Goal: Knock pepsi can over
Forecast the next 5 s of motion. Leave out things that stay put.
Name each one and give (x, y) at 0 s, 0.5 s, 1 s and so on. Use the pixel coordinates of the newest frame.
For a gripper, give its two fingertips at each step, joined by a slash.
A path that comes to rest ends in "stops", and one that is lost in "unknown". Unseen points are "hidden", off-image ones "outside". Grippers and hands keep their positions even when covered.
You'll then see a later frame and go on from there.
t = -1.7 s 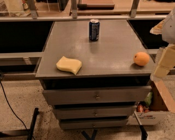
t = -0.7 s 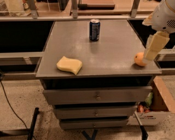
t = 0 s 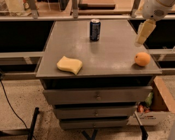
robot gripper: (138, 45)/(136, 14) (129, 42)/(128, 14) (125, 39)/(124, 13) (122, 38)/(123, 11) (118, 37)/(122, 12) (114, 36)/(120, 13) (109, 38)/(116, 17) (103, 41)/(112, 20) (98, 42)/(108, 22) (94, 42)/(104, 23) (92, 42)/(103, 24)

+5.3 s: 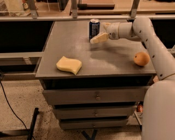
blue pepsi can: (94, 30) (94, 30) (94, 30) (94, 30) (94, 30) (93, 30) (93, 28) (92, 27) (94, 29) (97, 31) (98, 35)
robot gripper: (92, 42)/(102, 24) (91, 40)/(102, 24) (90, 40)/(101, 24) (89, 40)/(100, 25) (89, 37)/(98, 26) (90, 35)/(96, 27) (90, 33)/(95, 25) (91, 33)/(93, 24) (94, 35)/(94, 26) (98, 37)/(97, 28) (100, 42)/(98, 32)

